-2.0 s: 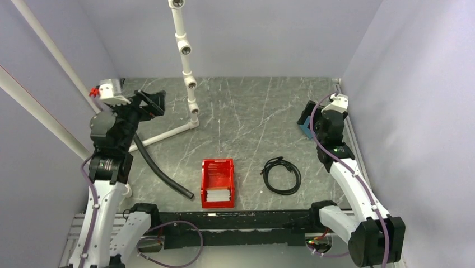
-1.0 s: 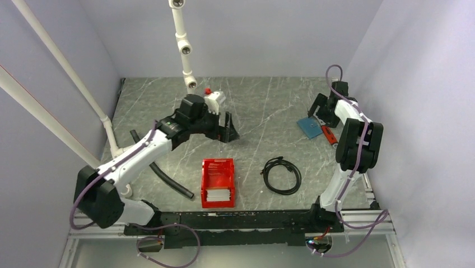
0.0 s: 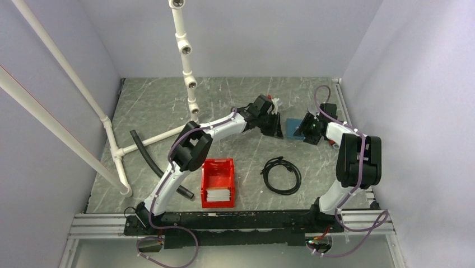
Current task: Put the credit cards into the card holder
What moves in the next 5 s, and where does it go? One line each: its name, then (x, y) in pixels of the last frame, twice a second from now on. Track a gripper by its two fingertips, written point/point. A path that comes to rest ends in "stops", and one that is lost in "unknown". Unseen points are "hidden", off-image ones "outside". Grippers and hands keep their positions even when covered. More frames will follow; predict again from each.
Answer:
blue card holder: (295, 129) (295, 129) (295, 129) (295, 129) (295, 129) (293, 130) (287, 134) (286, 134) (280, 141) (274, 145) (272, 145)
robot's left gripper: (281, 137)/(282, 137) (292, 125)/(292, 125) (290, 128)/(290, 128) (290, 127)/(290, 127) (289, 128)/(289, 128) (288, 128)/(288, 128) (279, 133)/(280, 133) (275, 141)/(278, 140) (278, 135)/(281, 135) (274, 141)/(274, 141) (271, 143)/(272, 142)
robot's right gripper: (295, 134)/(304, 140) (300, 124)/(303, 126) (295, 128)/(303, 130) (303, 129)/(303, 129) (294, 121)/(300, 123) (295, 125)/(299, 126) (282, 132)/(282, 132) (285, 133)/(292, 135) (287, 133)/(292, 135) (281, 140)/(289, 142) (272, 144)/(283, 145)

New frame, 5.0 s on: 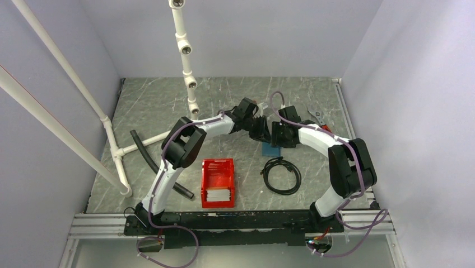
robot's left gripper: (270, 142)/(272, 142) (269, 143)/(269, 143) (268, 143)/(268, 143) (267, 143)/(267, 143) (268, 143)/(268, 143) (268, 143)/(268, 143) (268, 143)/(268, 143) (257, 140)/(263, 139) (243, 132)/(249, 131) (268, 137)/(273, 137) (280, 140)/(285, 141)
robot's right gripper: (272, 145)/(283, 146) (271, 144)/(281, 144) (272, 143)/(279, 143) (284, 143)/(288, 145) (281, 137)/(291, 140) (278, 140)/(285, 144) (273, 143)/(280, 146) (264, 137)/(270, 140) (242, 136)/(248, 139) (277, 131)/(280, 132) (278, 144)/(286, 149)

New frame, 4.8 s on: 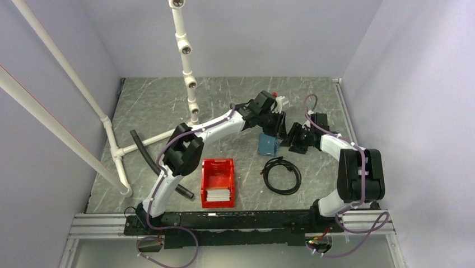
blue card holder: (268, 144) (267, 144) (262, 143) (258, 143) (264, 144) stops
robot's left gripper: (284, 138)/(287, 139) (267, 142)/(271, 143) (255, 141)/(259, 141) (253, 137)/(257, 137) (247, 137)/(254, 136) (242, 144)/(250, 142) (252, 143)/(253, 142) (254, 140)/(254, 140) stops
robot's right gripper: (280, 144)/(288, 149) (273, 142)/(279, 146) (271, 139)/(271, 139) (270, 138)/(270, 138) (283, 148)/(284, 148) (284, 147)/(285, 148) (284, 147)/(285, 148) (283, 145)/(292, 148) (266, 133)/(280, 135) (262, 141)/(273, 144) (261, 144)/(272, 146)

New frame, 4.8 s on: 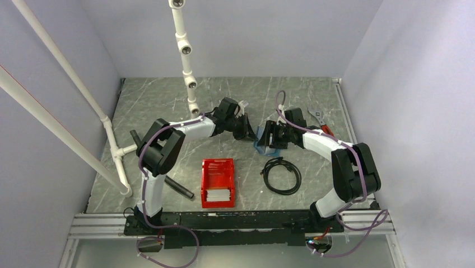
robot's left gripper: (257, 140)/(257, 140) (257, 140)/(257, 140) (257, 140)/(257, 140) (256, 140)/(256, 140) (256, 140)/(256, 140) (256, 140)/(256, 140) (243, 143)/(250, 141) (257, 131)/(261, 130) (260, 130)/(260, 130) (253, 145)/(253, 145) (253, 146)/(253, 146)
robot's right gripper: (259, 144)/(270, 146) (267, 144)/(278, 145) (260, 144)/(270, 145) (257, 144)/(266, 145) (265, 144)/(272, 145) (267, 140)/(276, 141) (268, 145)/(270, 145) (262, 143)/(265, 143) (256, 147)/(257, 147) (269, 141)/(270, 142) (264, 140)/(266, 141)

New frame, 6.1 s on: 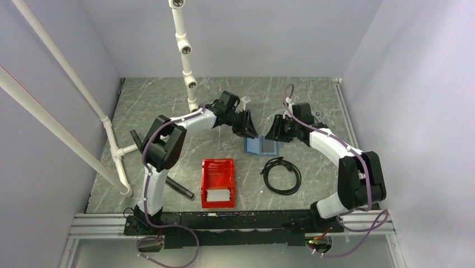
robot's left gripper: (255, 137)/(258, 137) (242, 136)/(249, 135) (191, 145)/(208, 141) (185, 149)/(202, 143) (179, 149)/(196, 144) (176, 148)/(193, 142) (179, 151)/(195, 144) (185, 156)/(198, 148) (186, 154)/(199, 146) (186, 152)/(199, 144) (195, 164)/(208, 157)
robot's right gripper: (266, 137)/(272, 138) (256, 145)/(264, 145) (225, 181)/(229, 161) (219, 201)/(217, 180) (218, 206)/(216, 185) (217, 208)/(215, 190) (217, 207)/(215, 193) (216, 202)/(215, 197) (216, 195)/(216, 193) (215, 191)/(215, 189) (218, 205)/(216, 190)

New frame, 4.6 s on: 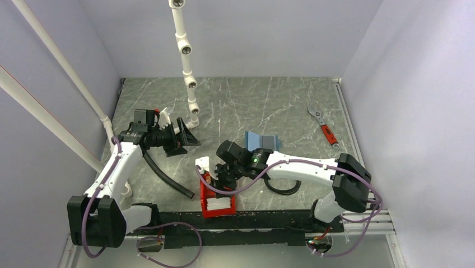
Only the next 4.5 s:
robot's left gripper: (187, 151)/(200, 143) (197, 169)/(210, 163) (200, 178)/(206, 176) (204, 175)/(205, 175) (203, 173)/(204, 173) (201, 170)/(202, 170) (201, 170)/(201, 170) (200, 171)/(201, 170) (200, 171)/(201, 171) (200, 167)/(205, 166)
robot's right gripper: (216, 197)/(215, 184) (218, 207)/(216, 193) (217, 206)/(215, 191) (217, 206)/(216, 191) (215, 205)/(214, 190) (213, 207)/(213, 188) (212, 207)/(212, 189) (212, 201)/(212, 193) (212, 190)/(212, 190) (214, 184)/(214, 184)

